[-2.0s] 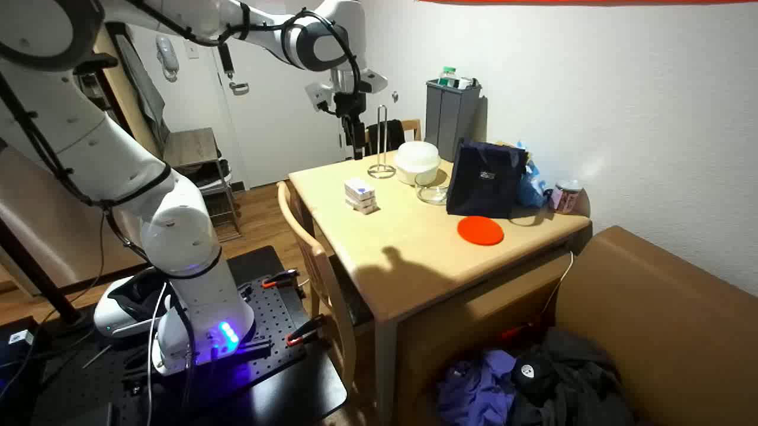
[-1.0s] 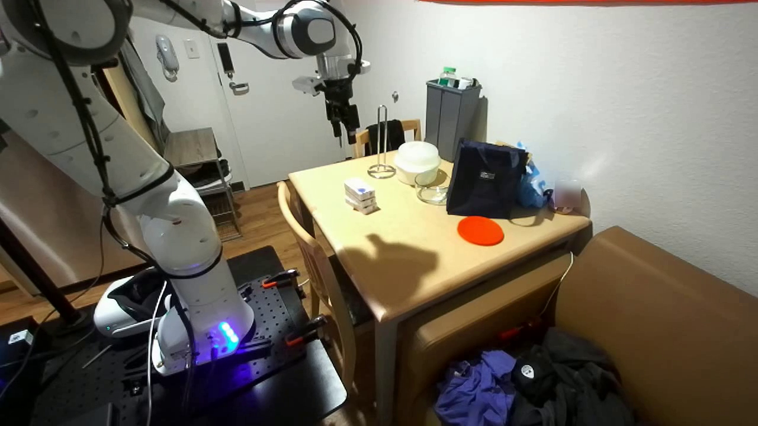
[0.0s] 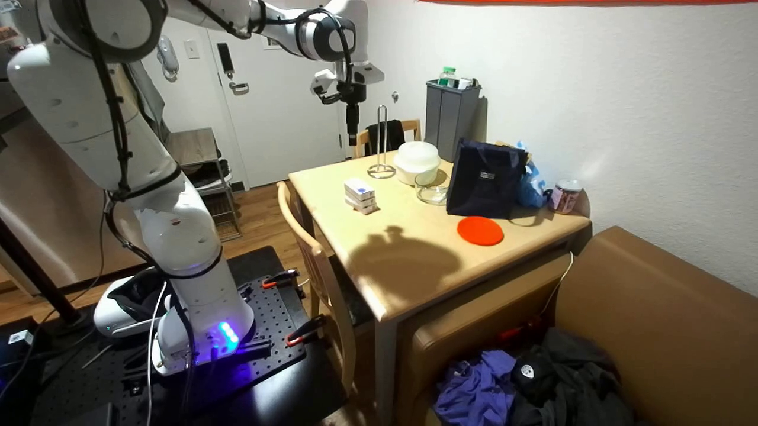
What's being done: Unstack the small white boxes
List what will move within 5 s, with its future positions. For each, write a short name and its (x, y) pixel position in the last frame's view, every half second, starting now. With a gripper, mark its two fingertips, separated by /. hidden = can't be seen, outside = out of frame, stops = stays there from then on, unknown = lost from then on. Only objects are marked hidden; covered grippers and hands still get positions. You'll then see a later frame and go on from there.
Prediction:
gripper: (354, 144)/(353, 132) (353, 155)/(363, 142) (352, 156)/(363, 144) (355, 160)/(372, 150) (354, 167)/(373, 160) (355, 175)/(372, 170) (355, 177)/(372, 172) (351, 190)/(366, 185) (356, 190)/(371, 184) stops

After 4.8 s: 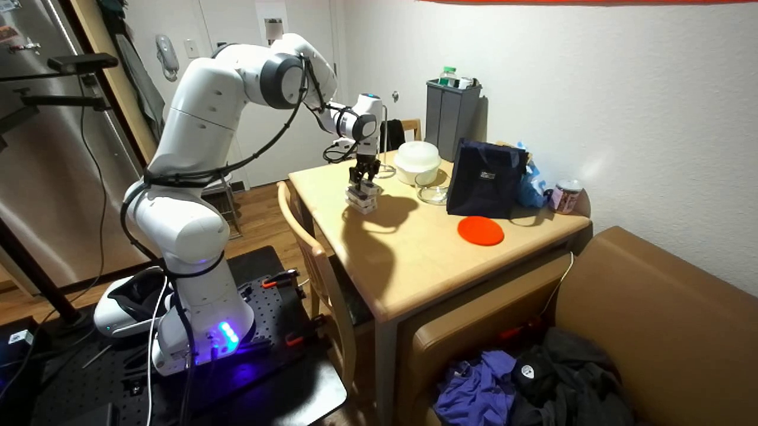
small white box: (361, 187) (367, 179) (368, 191) (367, 212) (362, 217) (358, 221) stops
gripper: (359, 190)/(369, 185) (360, 182)/(371, 176) (364, 193)/(375, 188) (359, 215)/(373, 211) (353, 223)/(368, 220) stops

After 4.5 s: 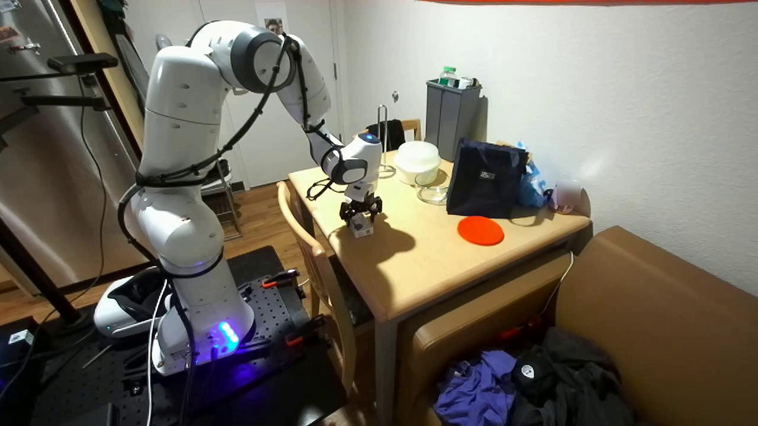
gripper: (349, 226)/(371, 221) (350, 222)/(371, 216) (346, 200)/(366, 191) (349, 180)/(367, 170) (355, 178)/(371, 169) (359, 184)/(374, 176) (355, 188)/(370, 181) (351, 190)/(366, 184) (353, 195)/(368, 187) stops

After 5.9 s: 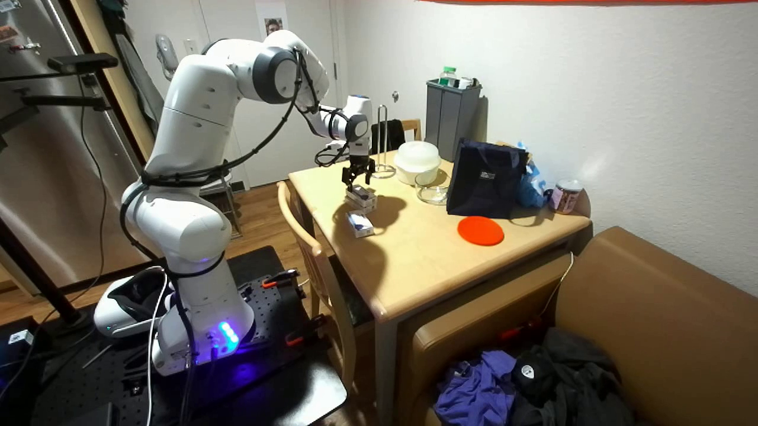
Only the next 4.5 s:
small white box: (360, 195) (360, 195) (360, 195) (360, 195) (360, 195) (361, 195) (364, 196) (369, 200) (374, 208) (379, 216)
gripper: (351, 191)/(367, 184) (351, 195)/(367, 188) (353, 197)/(369, 190) (353, 199)/(368, 193) (353, 200)/(368, 194) (355, 200)/(366, 195) (359, 199)/(370, 194) (361, 204)/(375, 198) (362, 207)/(378, 200) (357, 204)/(376, 194)

